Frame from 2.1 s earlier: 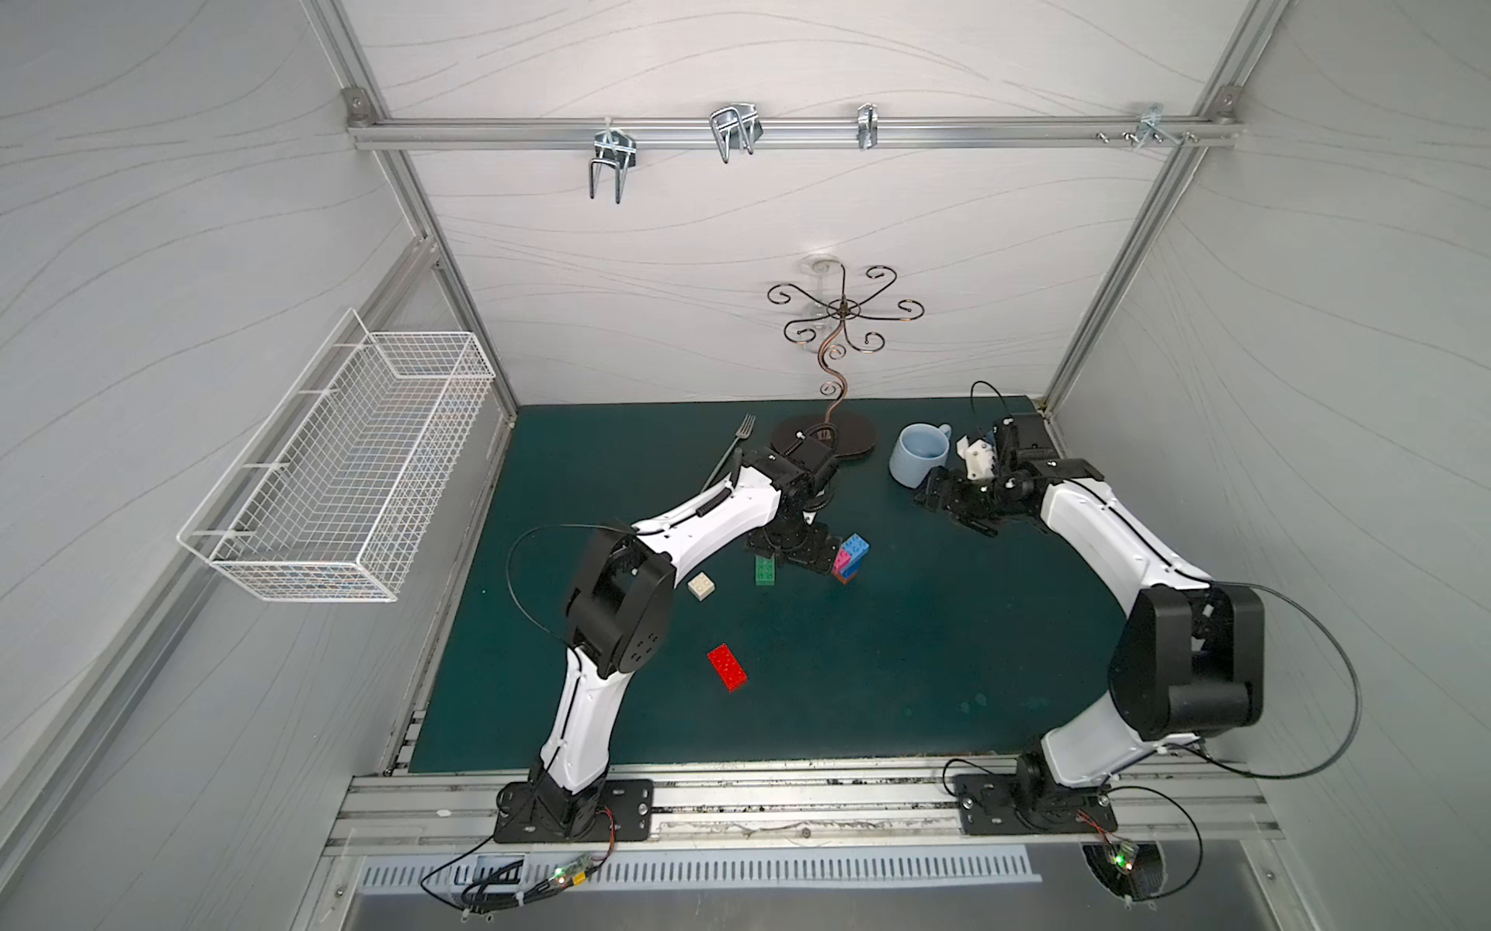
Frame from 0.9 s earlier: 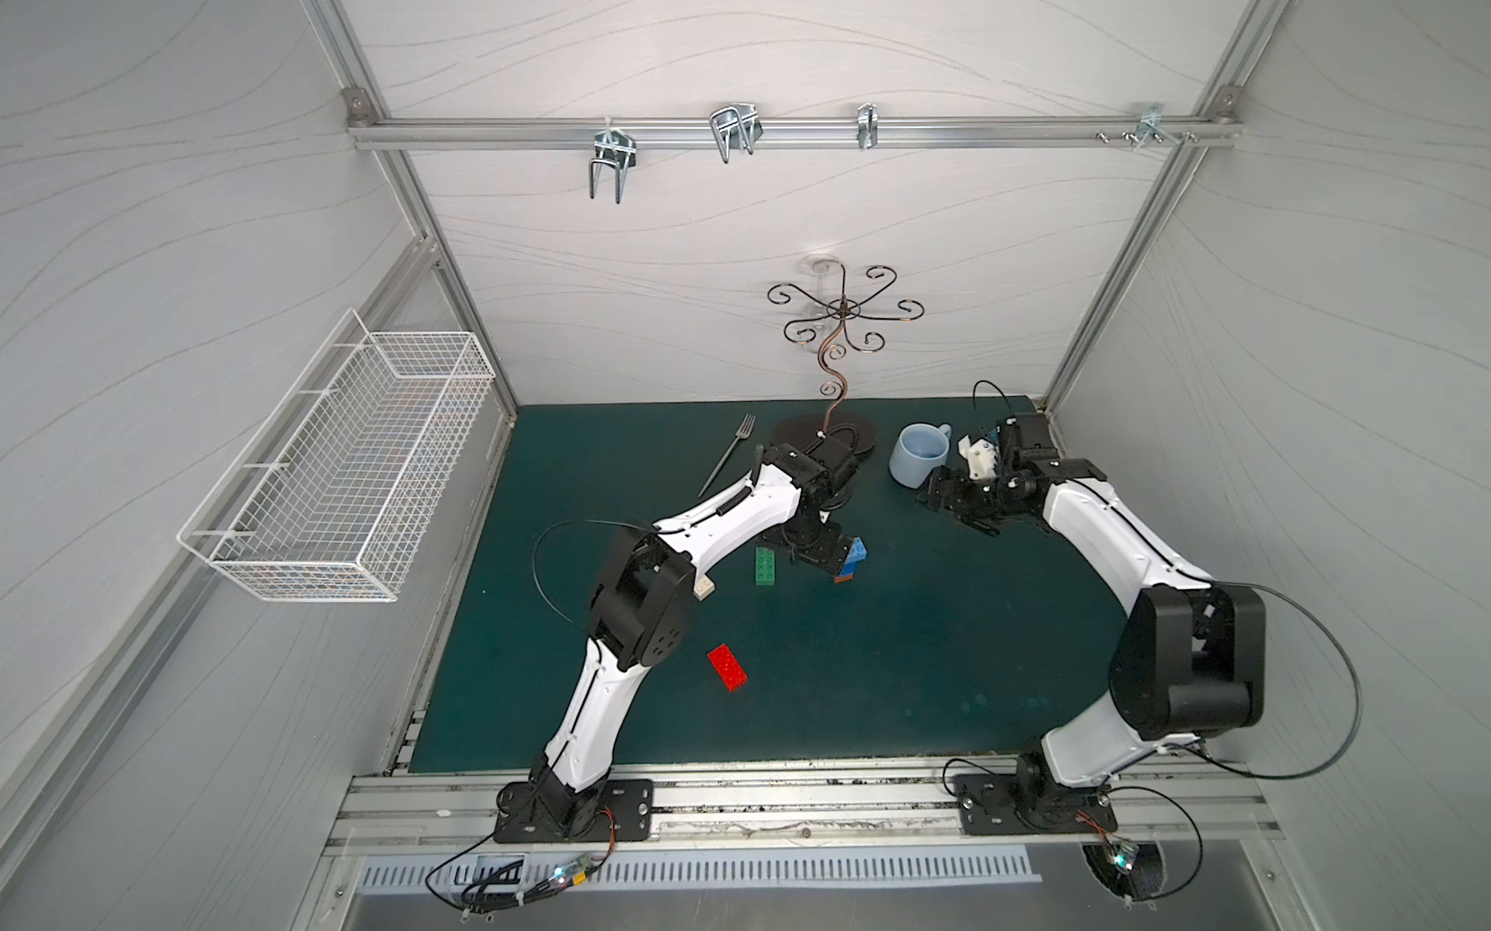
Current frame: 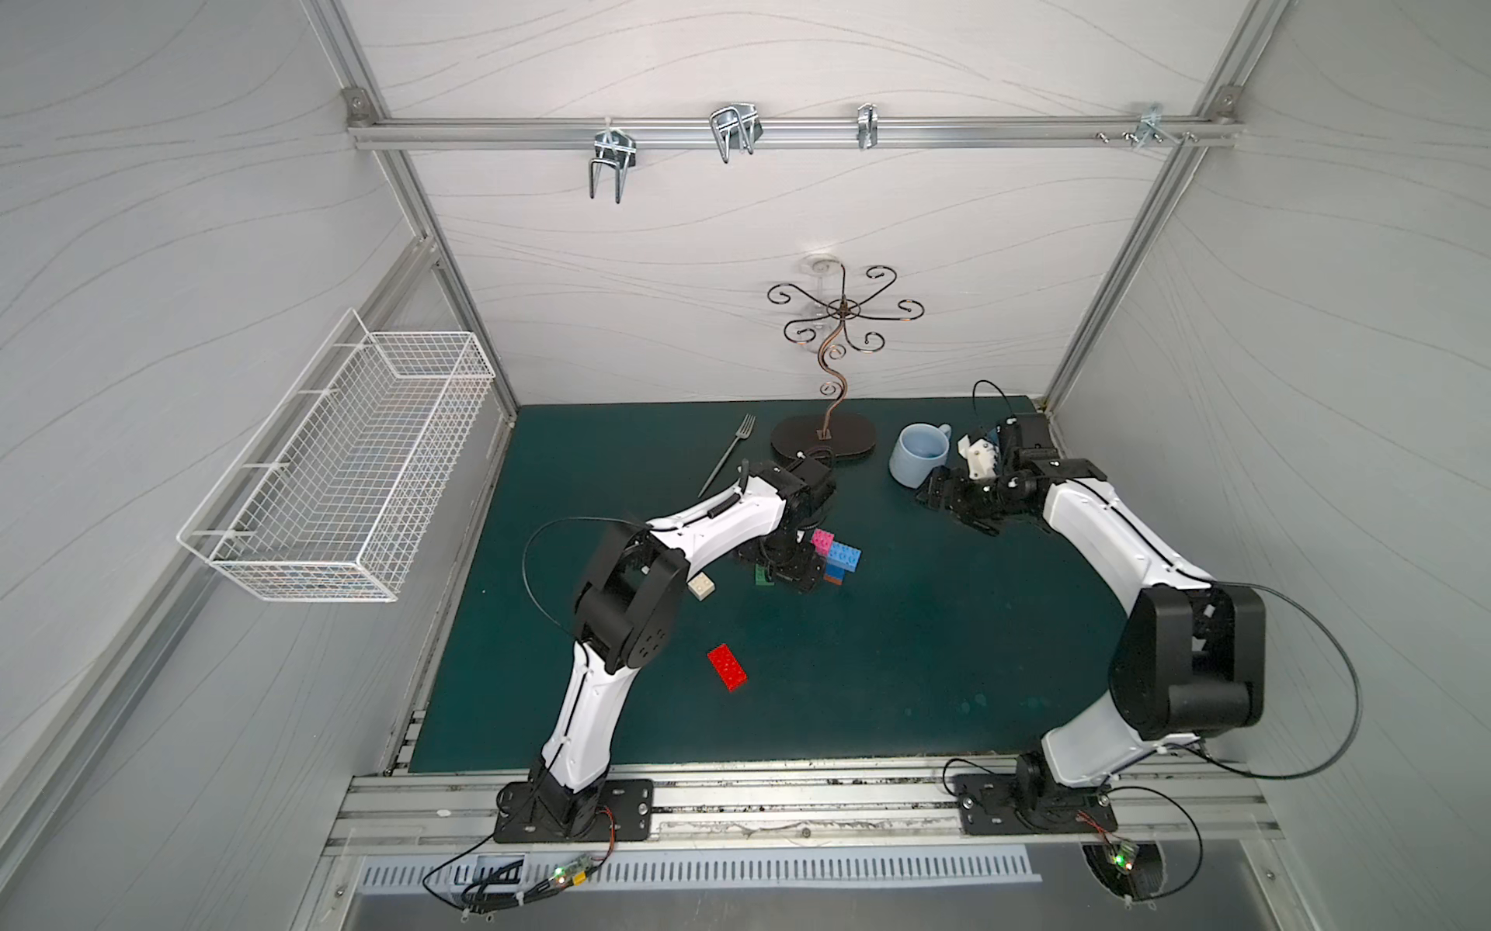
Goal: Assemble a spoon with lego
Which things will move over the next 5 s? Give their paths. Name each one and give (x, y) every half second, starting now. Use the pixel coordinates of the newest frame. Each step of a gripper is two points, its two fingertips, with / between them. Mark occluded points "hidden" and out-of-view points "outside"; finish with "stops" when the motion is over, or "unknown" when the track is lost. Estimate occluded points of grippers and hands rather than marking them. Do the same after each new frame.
green lego brick: (764, 568) (764, 568) (764, 568) (764, 568) (762, 570) (758, 572) (762, 585) (767, 600) (771, 612) stops
left gripper: (804, 591)/(820, 570) (763, 570)/(787, 566) (751, 560)/(780, 560) (750, 559)/(780, 559) (750, 563)/(776, 563) (746, 565)/(772, 565) (727, 558)/(740, 544) (706, 549)/(704, 518) (689, 546)/(676, 501) (687, 563)/(676, 518) (686, 580)/(676, 536)
right gripper: (920, 500)/(934, 472) (920, 500)/(934, 472) (918, 500)/(932, 472) (916, 499)/(930, 471) (916, 496)/(929, 468) (916, 496)/(929, 468) (882, 522)/(900, 505) (844, 553)/(866, 548) (809, 580)/(835, 584) (788, 592)/(815, 593) (768, 605)/(795, 602)

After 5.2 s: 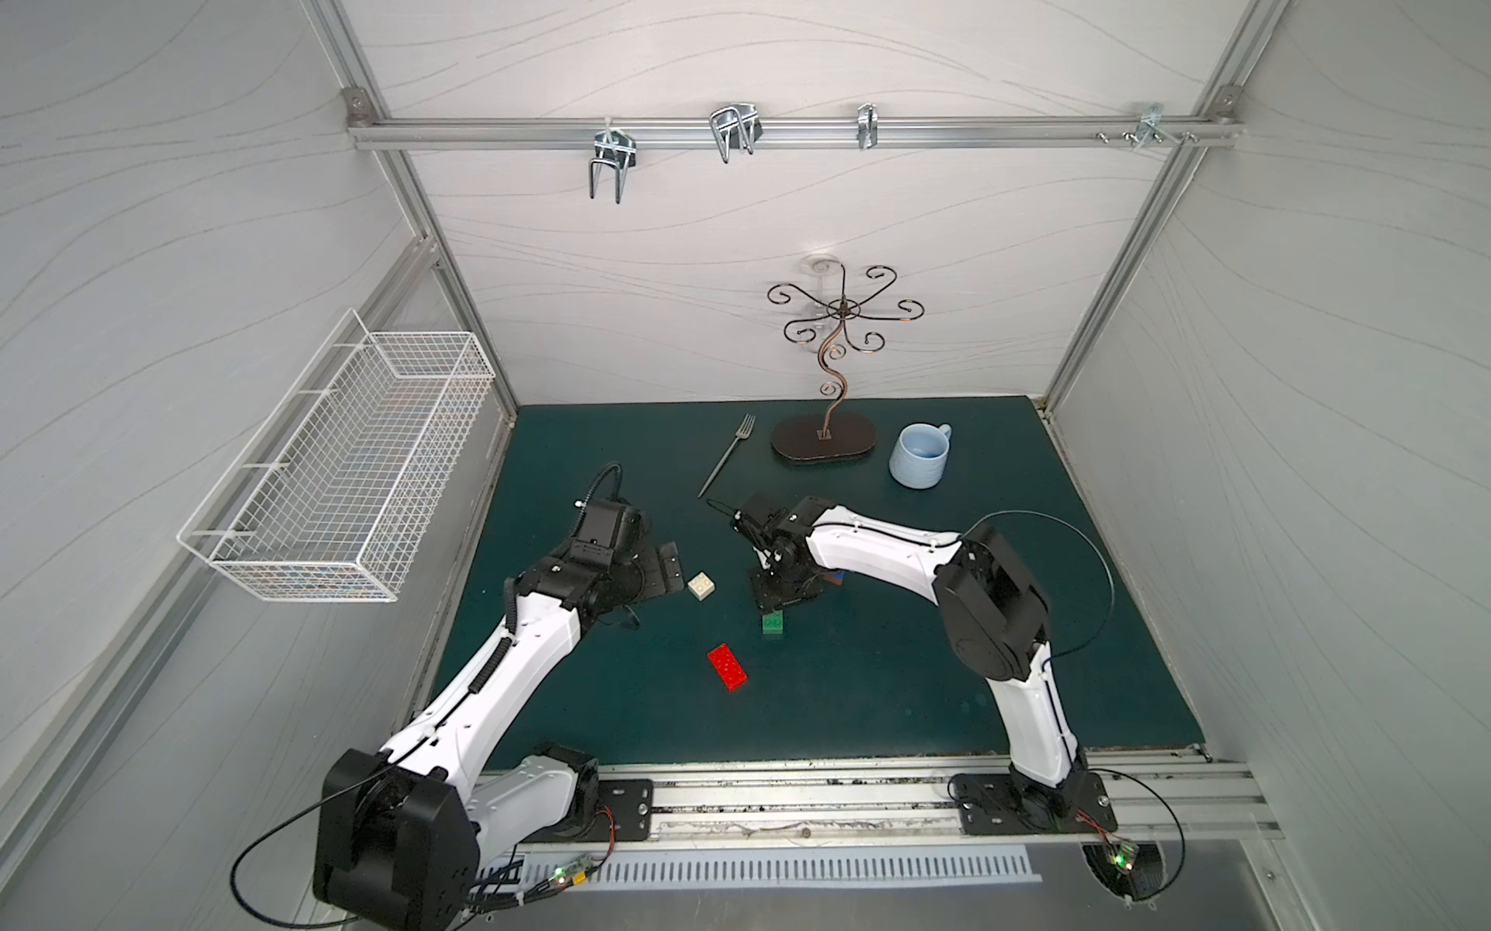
green lego brick: (771, 612) (774, 614) (769, 617) (774, 614) hidden (925, 514) (915, 518) (882, 535) (867, 545) (859, 552) (853, 552)
left gripper: (685, 587)/(676, 542) (685, 587)/(676, 542) (685, 587)/(676, 542) (685, 589)/(678, 545) (715, 588)/(711, 547) (797, 559)/(797, 526) (811, 554)/(808, 521) (806, 554)/(804, 522) (783, 560)/(780, 527) (765, 570)/(762, 538) (764, 573)/(760, 540)
right gripper: (760, 610)/(787, 605) (760, 614)/(787, 607) (755, 619)/(783, 610) (760, 619)/(785, 607) (827, 549)/(853, 543) (913, 519)/(939, 517) (903, 523)/(929, 518) (870, 539)/(896, 532) (855, 548)/(881, 538) (847, 556)/(873, 545) (842, 557)/(868, 545)

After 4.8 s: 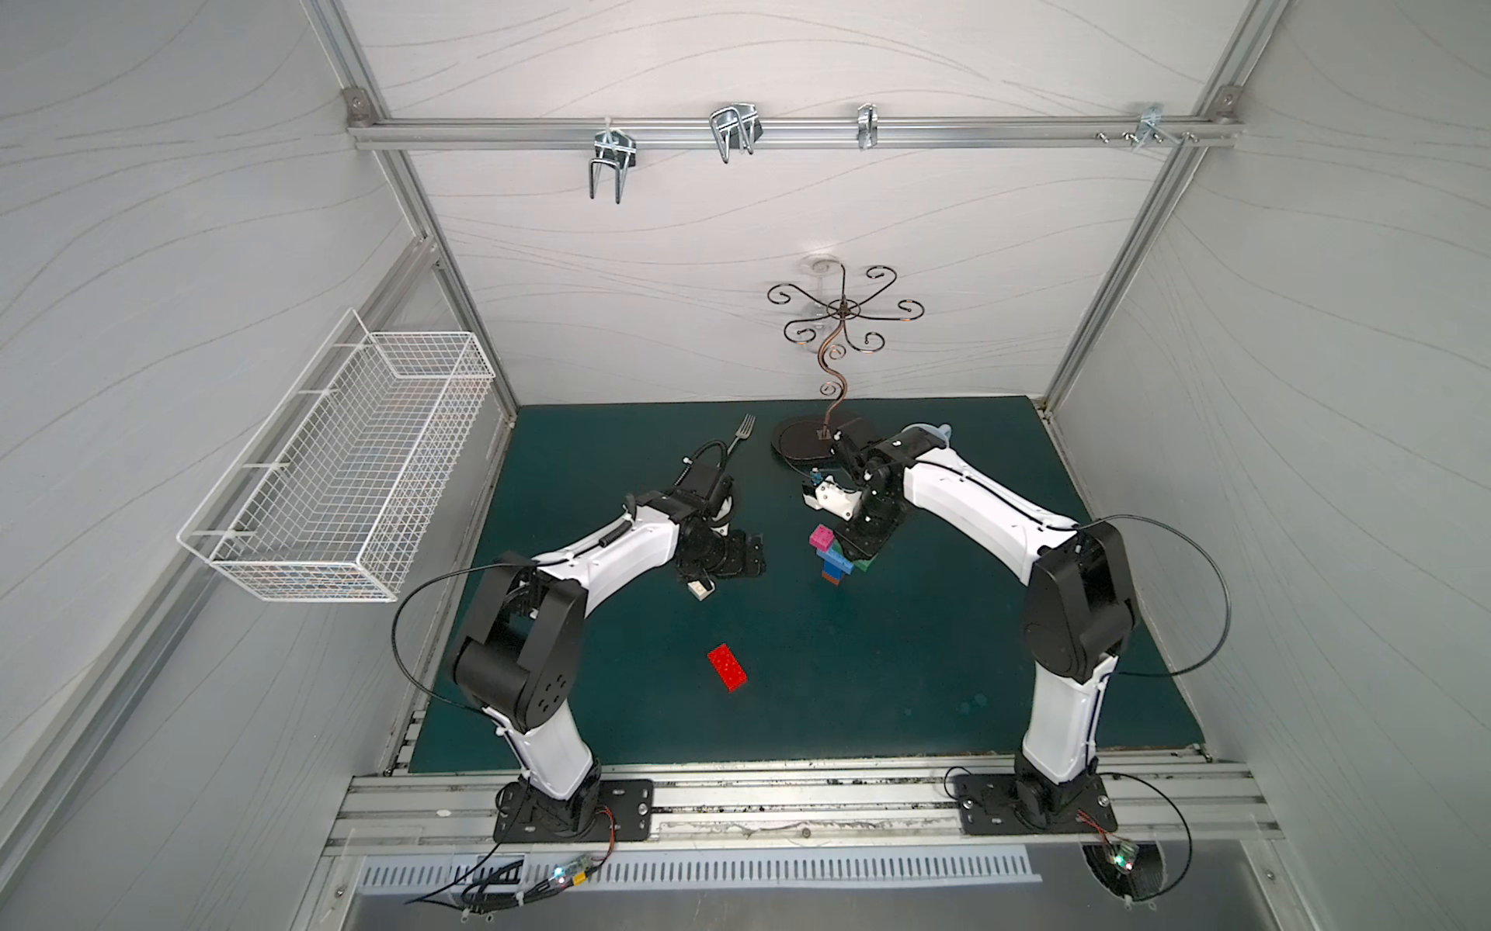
left gripper: (764, 573)/(760, 540) (764, 573)/(760, 540) (764, 574)/(760, 541) (763, 576)/(759, 542) (760, 577)/(757, 542) (756, 577)/(753, 542) (751, 577)/(749, 542) (694, 572)/(686, 537) (666, 584)/(655, 551) (660, 596)/(648, 565) (659, 600)/(648, 570)
right gripper: (843, 556)/(869, 545) (840, 558)/(866, 546) (837, 559)/(863, 547) (836, 559)/(861, 547) (834, 559)/(860, 547) (834, 560)/(860, 548) (834, 561)/(860, 549) (795, 591)/(819, 586) (738, 643)/(763, 634) (718, 669)/(745, 656) (718, 675)/(745, 661)

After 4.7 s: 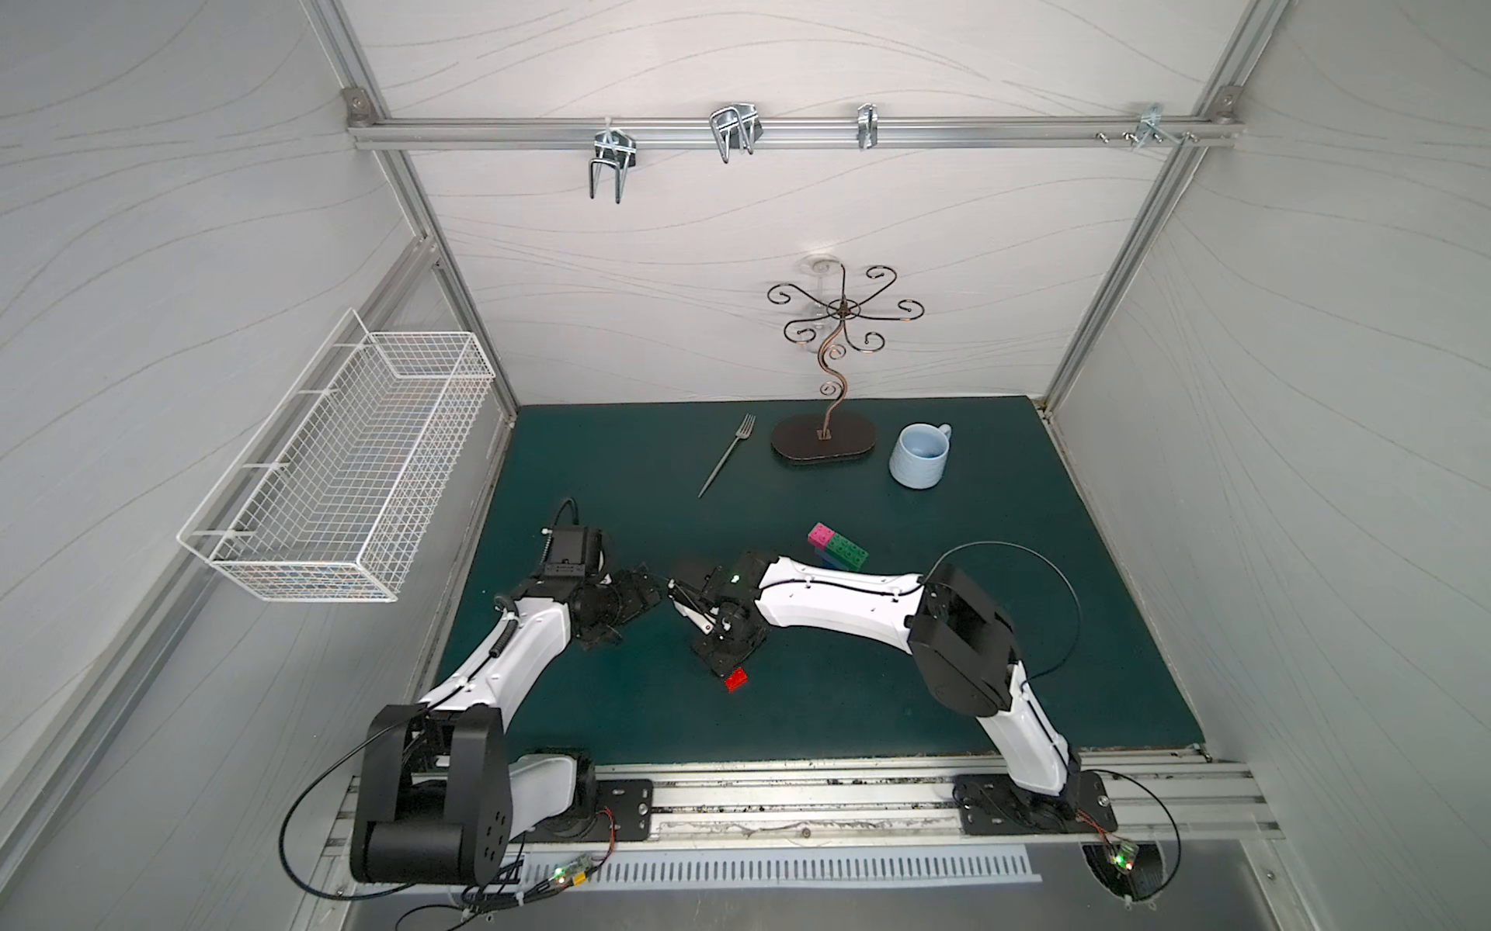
red lego brick: (727, 668) (731, 668) (762, 645) (839, 533) stops
left gripper: (659, 600)/(648, 570) (659, 600)/(648, 570) (673, 600)/(664, 570) (711, 596)/(704, 563) (724, 596)/(715, 563) stops
right gripper: (715, 675)/(743, 661) (720, 675)/(745, 661) (750, 652)/(776, 638) (829, 535)/(853, 524) stops

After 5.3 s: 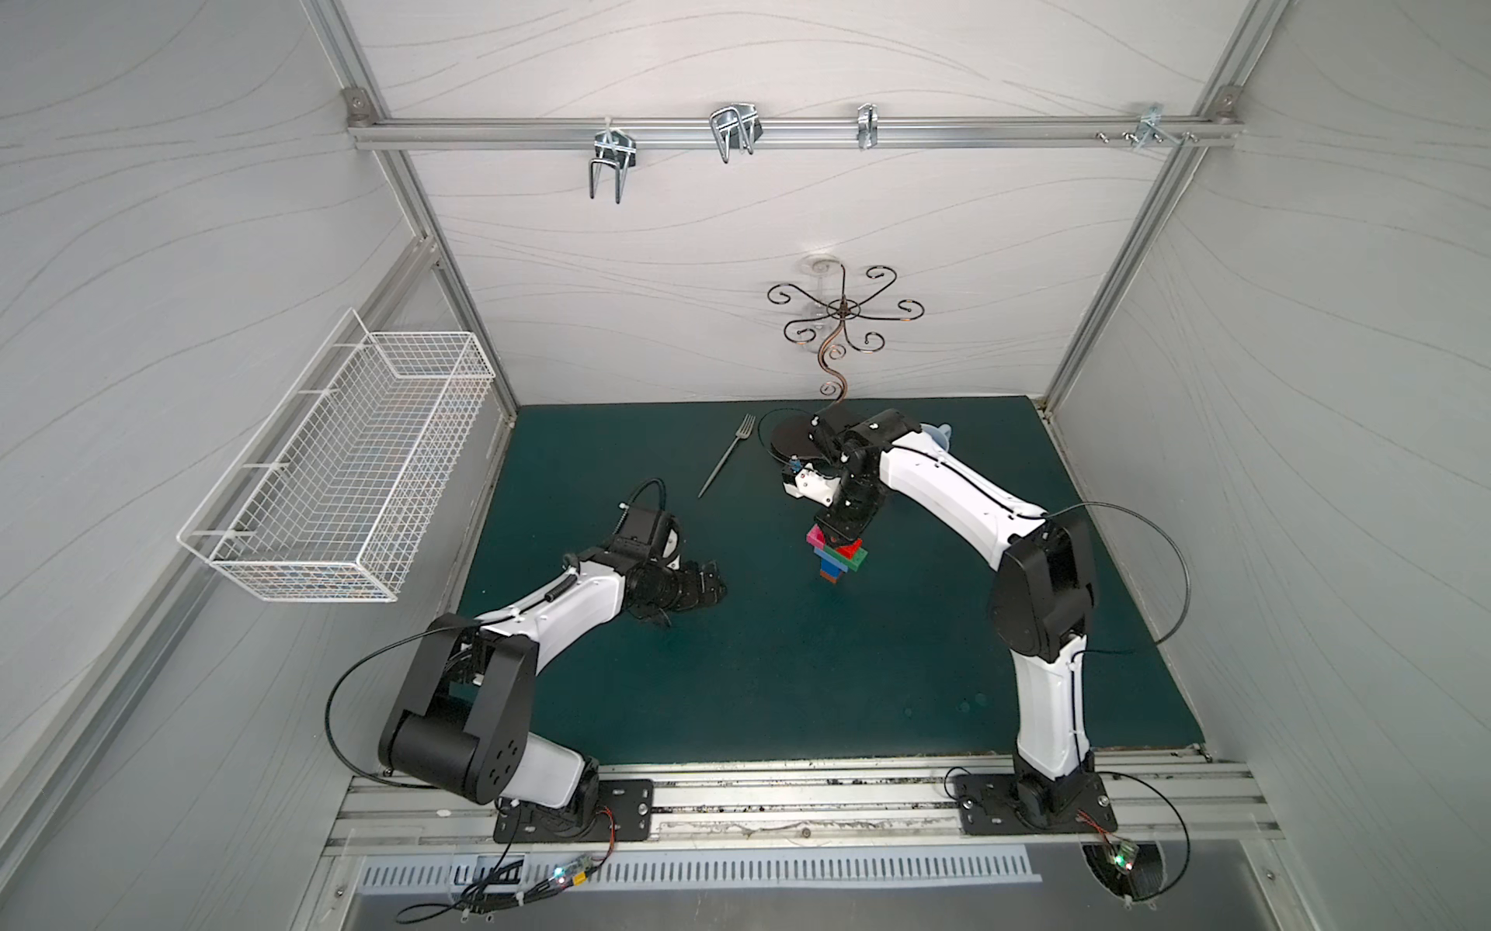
left gripper: (724, 596)/(715, 566) (724, 596)/(715, 566) (724, 596)/(715, 566) (724, 596)/(715, 566) (723, 596)/(714, 564) (736, 590)/(727, 558) (724, 576)/(716, 545) (670, 569)/(659, 538) (669, 588)/(657, 557) stops
right gripper: (829, 542)/(853, 533) (829, 542)/(853, 533) (829, 542)/(853, 533) (829, 542)/(853, 533) (828, 549)/(854, 537) (830, 541)/(858, 529) (808, 534)/(836, 528) (732, 560)/(758, 562) (716, 580)/(742, 576) (717, 593)/(741, 584) (718, 595)/(739, 584)

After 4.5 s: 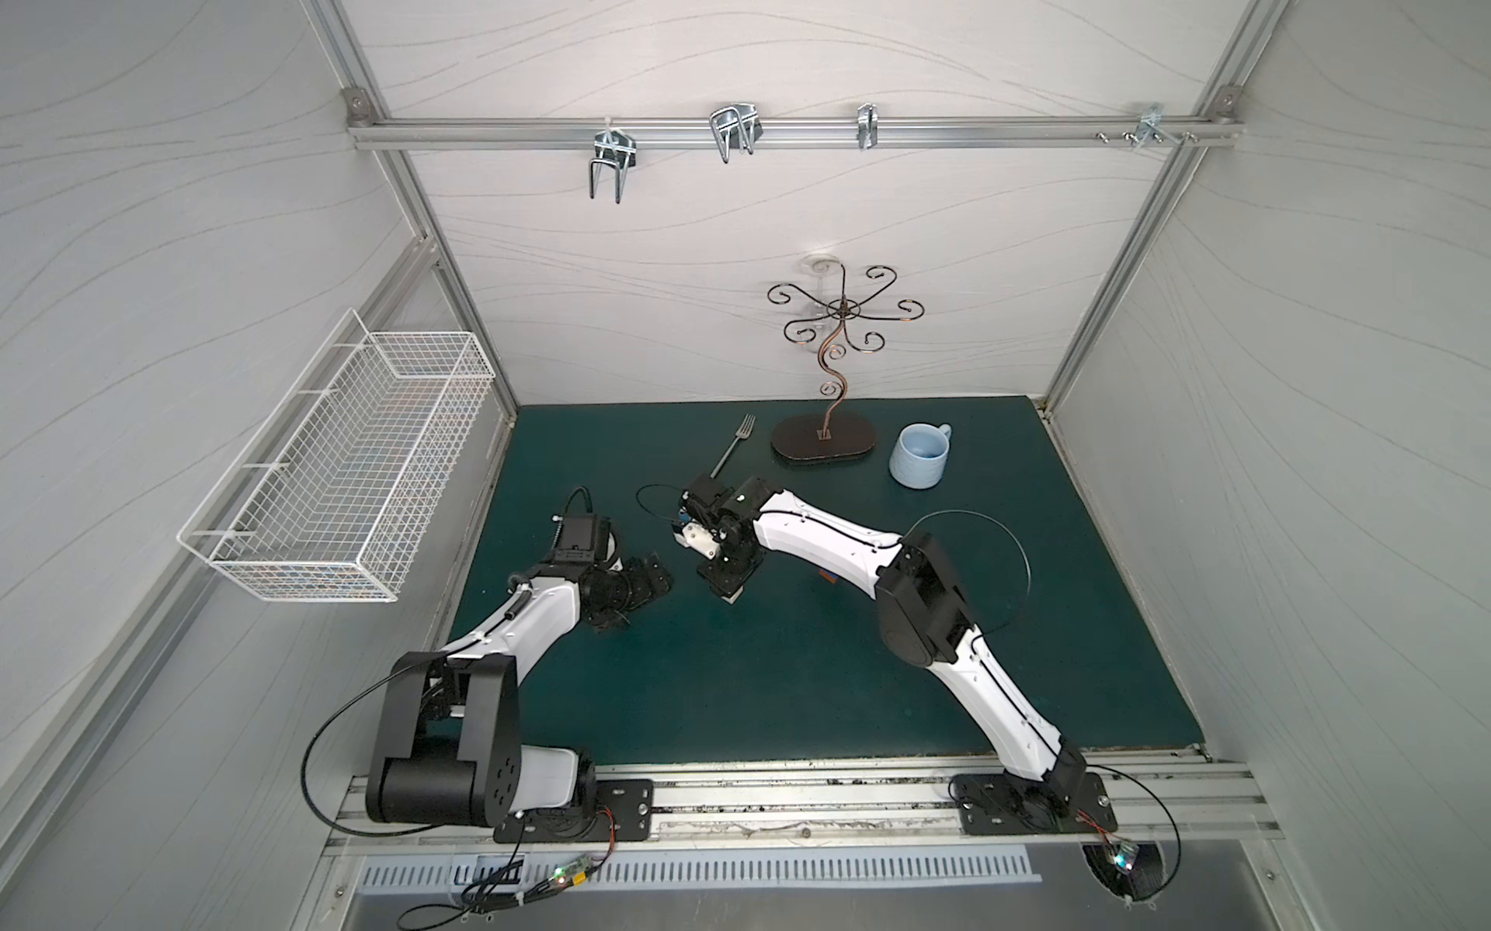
small white lego brick: (729, 589) (728, 590) (752, 560) (808, 521) (847, 539) (840, 534) stops
left gripper: (671, 587)/(659, 559) (671, 587)/(659, 559) (688, 591)/(679, 560) (725, 601)/(721, 565) (753, 607)/(748, 570) stops
right gripper: (718, 594)/(741, 584) (718, 595)/(739, 584) (743, 563)/(765, 555) (799, 523)/(821, 519) (838, 542)/(859, 535) (831, 536)/(852, 529) stops

